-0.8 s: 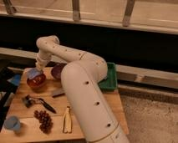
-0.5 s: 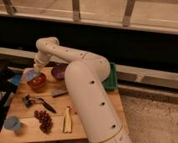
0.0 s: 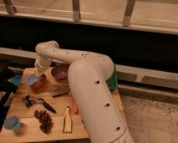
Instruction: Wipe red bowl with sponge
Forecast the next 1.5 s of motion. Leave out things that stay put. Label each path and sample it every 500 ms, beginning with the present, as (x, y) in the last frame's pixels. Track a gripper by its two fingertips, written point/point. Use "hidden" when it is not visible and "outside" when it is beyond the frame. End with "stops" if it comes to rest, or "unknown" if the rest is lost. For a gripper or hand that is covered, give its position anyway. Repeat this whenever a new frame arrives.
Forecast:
blue sponge: (33, 80) (39, 73) (37, 75) (34, 77)
robot's right gripper: (41, 75)/(42, 74) (47, 69)/(48, 68) (44, 68)/(45, 67) (42, 71)/(43, 71)

